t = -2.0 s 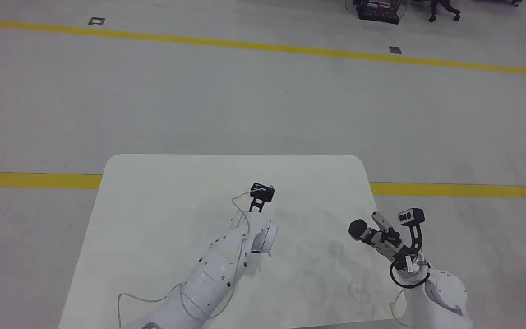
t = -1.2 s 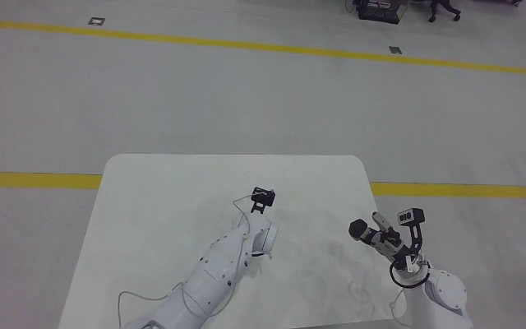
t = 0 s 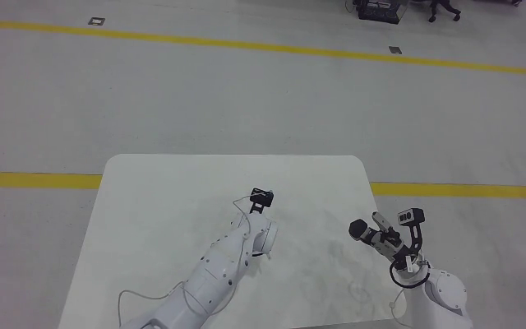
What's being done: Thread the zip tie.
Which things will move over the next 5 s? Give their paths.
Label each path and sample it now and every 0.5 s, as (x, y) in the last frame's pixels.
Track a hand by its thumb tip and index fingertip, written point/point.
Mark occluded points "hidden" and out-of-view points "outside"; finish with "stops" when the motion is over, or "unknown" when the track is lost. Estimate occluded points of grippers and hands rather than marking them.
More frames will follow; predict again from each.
left robot hand: (264, 234)/(266, 233) (264, 234)/(266, 233) (263, 232)/(266, 231) (272, 230)/(275, 229) (276, 227)/(279, 227) (279, 224)/(282, 225) (282, 222)/(285, 223) (285, 222)/(288, 222) (288, 221)/(292, 221) stops
right robot hand: (375, 214)/(354, 228) (375, 214)/(354, 228) (375, 214)/(354, 228) (375, 214)/(354, 228) (372, 213)/(352, 226) (369, 211)/(349, 223) (361, 209)/(343, 220) (338, 207)/(323, 216) (316, 204)/(303, 212) (312, 202)/(300, 212) (303, 203)/(295, 213)

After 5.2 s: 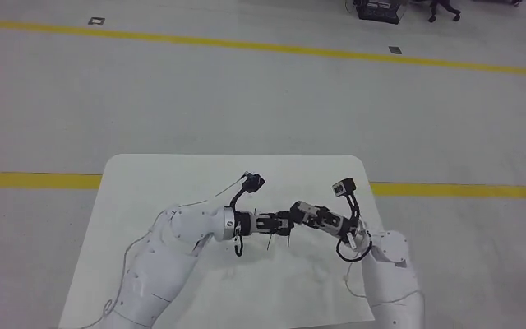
black zip tie: (290, 228) (291, 228) (291, 228) (293, 227) (293, 224) (293, 218) (296, 205) (299, 199) stops
left robot hand: (288, 223)/(293, 224) (289, 223)/(293, 224) (290, 224)/(294, 224) (290, 222)/(298, 222) (284, 220)/(305, 218) (284, 215)/(308, 211) (282, 207)/(304, 198) (286, 205)/(308, 193) (295, 199)/(307, 190) (297, 198)/(305, 192) (297, 198)/(303, 195)
right robot hand: (299, 204)/(293, 213) (297, 207)/(293, 214) (296, 209)/(295, 215) (297, 208)/(298, 214) (301, 206)/(302, 211) (302, 201)/(303, 205) (308, 190)/(307, 195) stops

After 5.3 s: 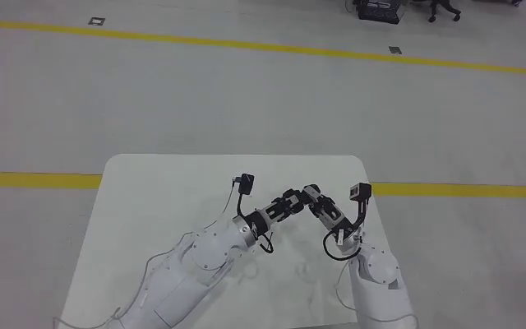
right robot hand: (306, 188)/(305, 193) (306, 187)/(305, 193) (305, 188)/(303, 193) (307, 188)/(305, 194) (307, 188)/(304, 194) (315, 182)/(307, 194) (317, 181)/(308, 192) (313, 183)/(308, 192) stops

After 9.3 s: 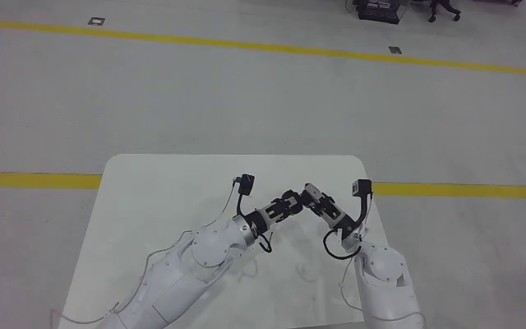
black zip tie: (298, 197) (292, 193) (287, 190) (277, 189) (269, 184) (260, 177) (256, 175) stops
left robot hand: (296, 199)/(301, 198) (292, 196)/(296, 194) (287, 192)/(291, 190) (277, 193)/(281, 190) (268, 189)/(271, 185) (258, 182)/(262, 178) (254, 180)/(258, 176) stops
right robot hand: (307, 185)/(303, 196) (326, 183)/(314, 198) (332, 183)/(318, 200) (317, 189)/(310, 205) (300, 196)/(302, 210) (287, 199)/(294, 213) (269, 205)/(280, 219) (252, 214)/(267, 224) (245, 218)/(259, 225) (241, 218)/(255, 223) (240, 217)/(253, 223)

